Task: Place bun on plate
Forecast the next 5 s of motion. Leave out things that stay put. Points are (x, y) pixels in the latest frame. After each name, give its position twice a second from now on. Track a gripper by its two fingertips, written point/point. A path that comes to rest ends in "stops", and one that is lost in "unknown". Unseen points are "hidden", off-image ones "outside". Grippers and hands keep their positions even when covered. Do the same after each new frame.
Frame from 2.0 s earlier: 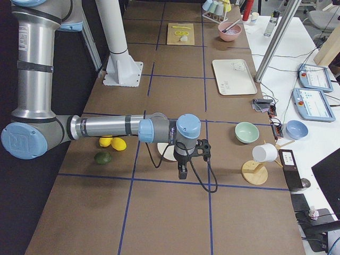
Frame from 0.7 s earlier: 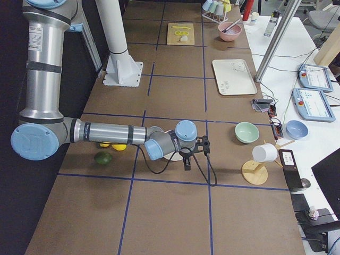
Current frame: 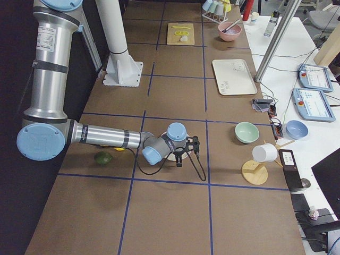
round cream plate: (174, 148) (175, 146) (175, 144) (184, 126) (189, 109) (187, 96) (186, 83) (185, 74) stops
robot's right gripper: (179, 149)/(180, 164) (175, 155)/(175, 166) (175, 159)/(175, 160) (186, 142)/(186, 143) (191, 108)/(191, 109) (188, 86)/(188, 87) (182, 82)/(182, 82) (183, 80)/(181, 86) (194, 85)/(191, 95) (205, 111)/(205, 123) (202, 144)/(207, 160)

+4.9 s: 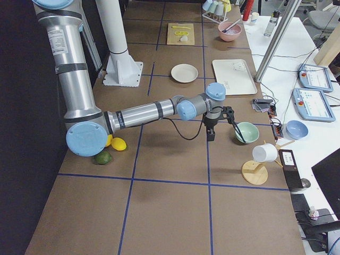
small white bun: (184, 39) (184, 39) (184, 39) (184, 39) (184, 39) (184, 39) (184, 39) (183, 45) (181, 56) (180, 68) (179, 71)
robot's left gripper: outside/(186, 0) outside outside/(195, 2) (193, 16)/(190, 19) (187, 30)/(186, 35) (183, 35)/(182, 40) (183, 38)/(183, 41) (184, 40)/(184, 41) (183, 55)/(183, 56) (180, 70)/(180, 71) (179, 72)/(180, 74)
robot's right gripper: (204, 138)/(208, 153) (187, 167)/(190, 185) (181, 168)/(183, 187) stops

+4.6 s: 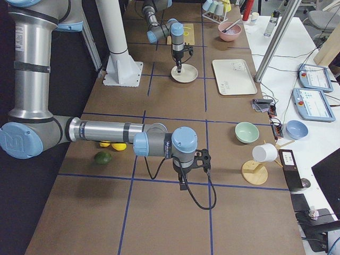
robot's left gripper: (180, 71)/(180, 73) (179, 71)/(180, 75) (179, 67)/(180, 74) (182, 51)/(181, 57) (188, 23)/(184, 28) (194, 3)/(191, 7) outside/(189, 2) outside/(187, 1) outside stops

